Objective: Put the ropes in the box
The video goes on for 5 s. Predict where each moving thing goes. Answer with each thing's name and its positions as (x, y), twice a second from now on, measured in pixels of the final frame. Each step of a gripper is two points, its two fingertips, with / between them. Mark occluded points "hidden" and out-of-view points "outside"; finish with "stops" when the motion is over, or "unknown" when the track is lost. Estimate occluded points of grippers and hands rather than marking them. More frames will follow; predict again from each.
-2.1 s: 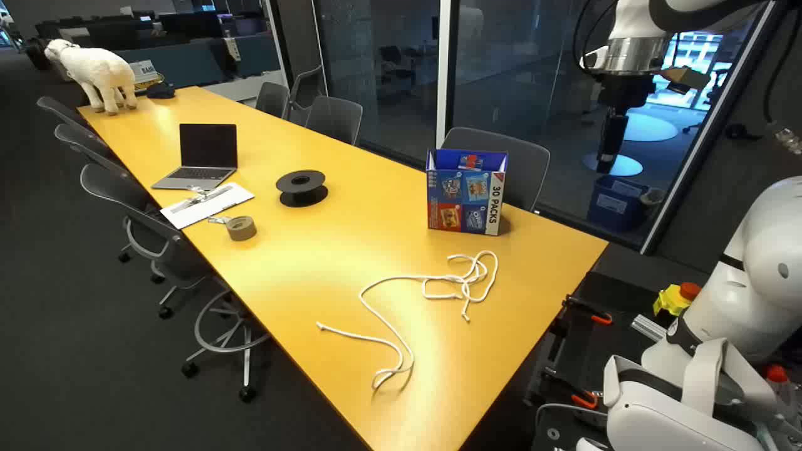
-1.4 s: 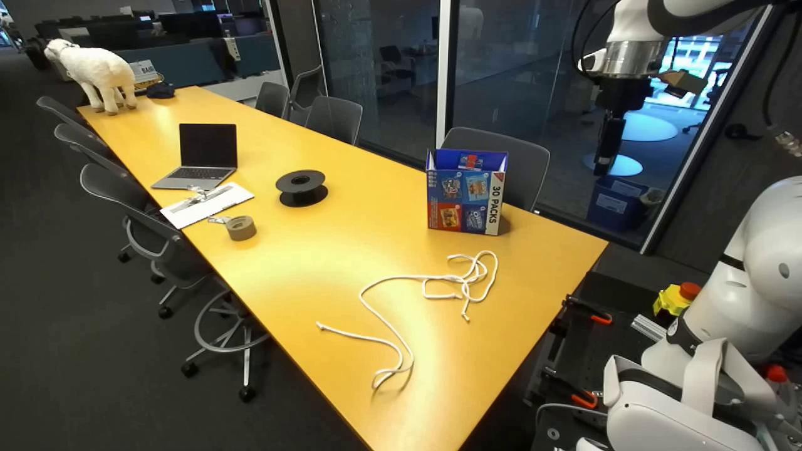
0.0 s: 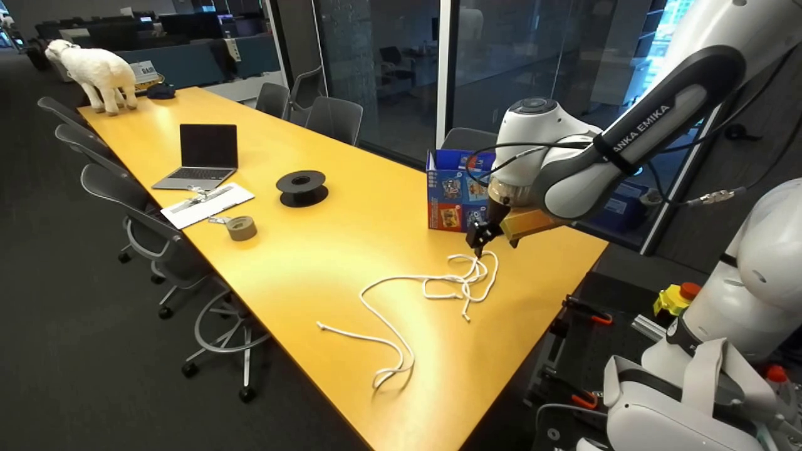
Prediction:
gripper: (511, 245)/(479, 254) (534, 262)/(499, 266) (516, 305)/(480, 302) (491, 292)/(457, 285) (492, 278)/(459, 274) (495, 271)/(464, 269) (499, 267)/(469, 266) (501, 271)/(470, 270) stops

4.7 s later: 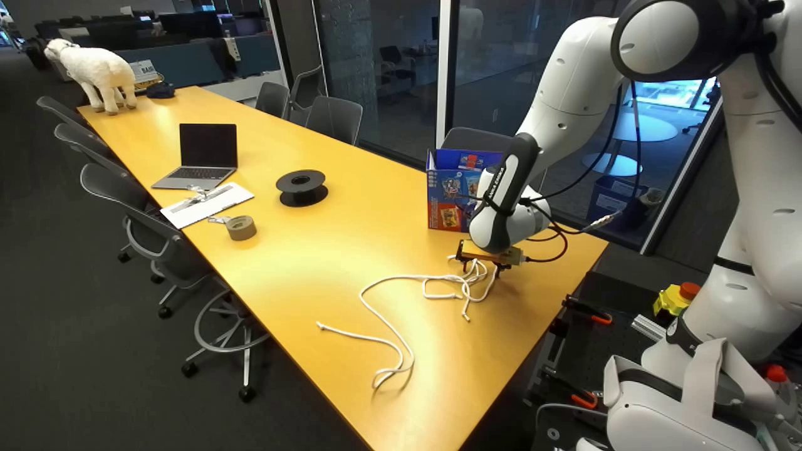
shorter white rope: (465, 282) (465, 282) (462, 281) (458, 281) (452, 274) (442, 244) (434, 196) (437, 158) (444, 124) (453, 137) (462, 168)
longer white rope: (390, 322) (390, 322) (390, 322) (390, 322) (388, 321) (386, 312) (394, 298) stops
gripper: (496, 275)/(466, 270) (495, 274)/(466, 269) (490, 274)/(471, 271) (479, 272)/(475, 271) (469, 260)/(464, 258) (443, 205)/(438, 203) (432, 130)/(428, 127) (434, 61)/(431, 57) (453, 35)/(450, 33) (471, 58)/(467, 57) (488, 117)/(484, 116)

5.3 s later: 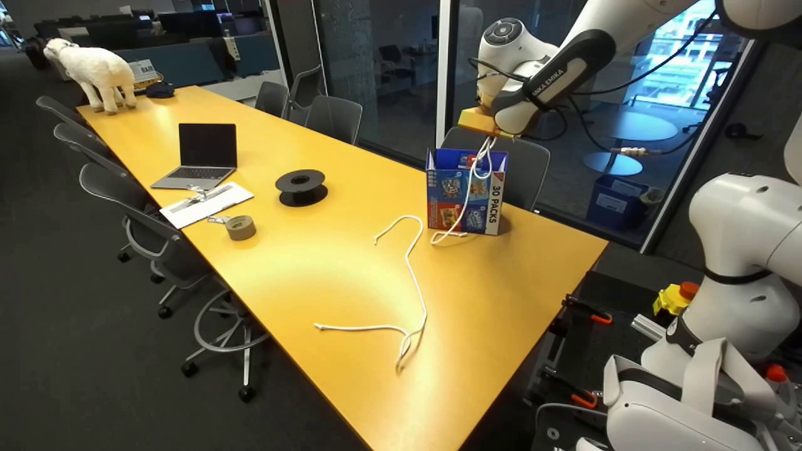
shorter white rope: (467, 188) (462, 198) (457, 208) stops
gripper: (493, 135)/(489, 134) (479, 150)/(476, 148) (464, 160)/(461, 158) (461, 168)/(456, 161) (465, 167)/(450, 148) (458, 149)/(440, 126) (447, 172)/(422, 152) (459, 220)/(429, 208) (464, 264)/(429, 263) (463, 313)/(426, 319) (439, 307)/(405, 310)

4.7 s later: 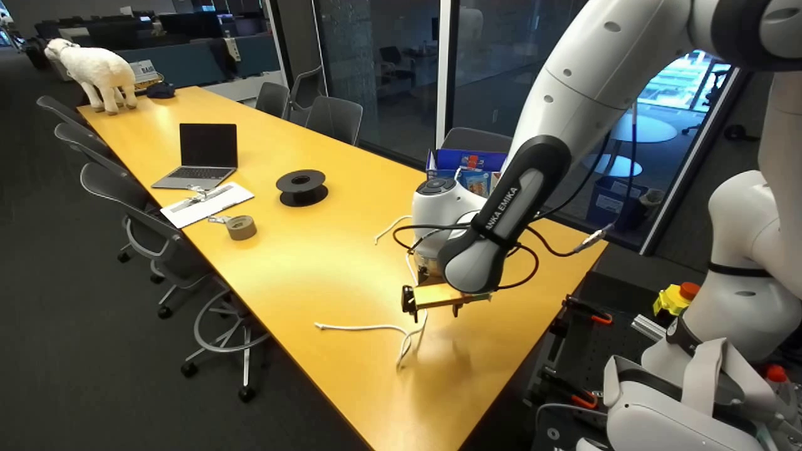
longer white rope: (392, 298) (392, 298) (392, 298) (392, 298) (392, 298) (390, 298) (388, 283) (385, 249) (401, 169) (433, 92) (440, 71)
gripper: (454, 313)/(418, 320) (437, 306)/(405, 309) (433, 303)/(401, 306) (432, 300)/(400, 303) (425, 301)/(407, 302) (416, 300)/(415, 300) (408, 270)/(407, 270) (397, 181)/(395, 180) (413, 68)/(412, 67) outside outside

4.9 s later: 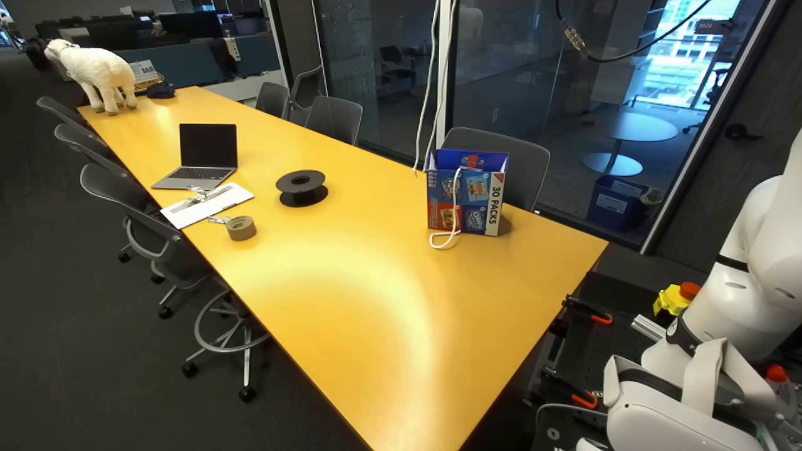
longer white rope: (436, 73) (463, 59) (455, 63) (444, 70) (467, 77) (471, 90) (472, 105) (472, 119) (472, 137) (472, 154) (472, 163)
gripper: outside outside outside outside outside outside outside (477, 33)/(475, 32) (488, 83)/(486, 82) (480, 109)/(479, 109) (478, 126)/(477, 126)

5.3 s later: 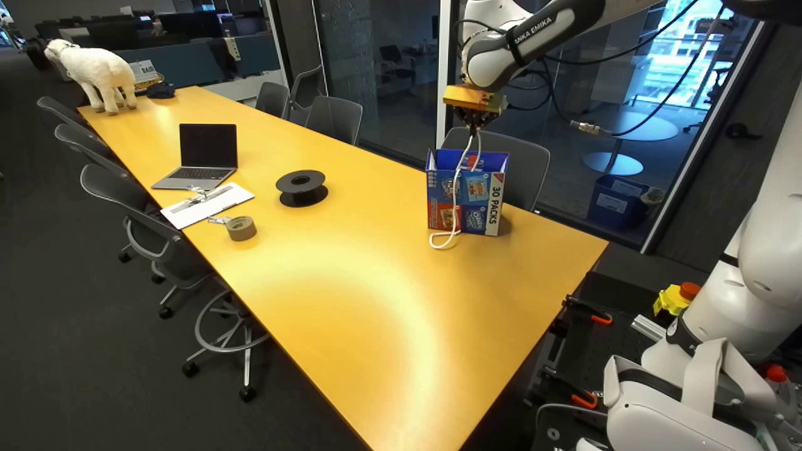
gripper: (475, 134)/(473, 133) (476, 140)/(472, 139) (481, 143)/(461, 138) (488, 148)/(458, 144) (505, 199)/(472, 201) (488, 262)/(455, 269) (458, 256)/(428, 262) (453, 245)/(425, 249) (454, 235)/(427, 237) stops

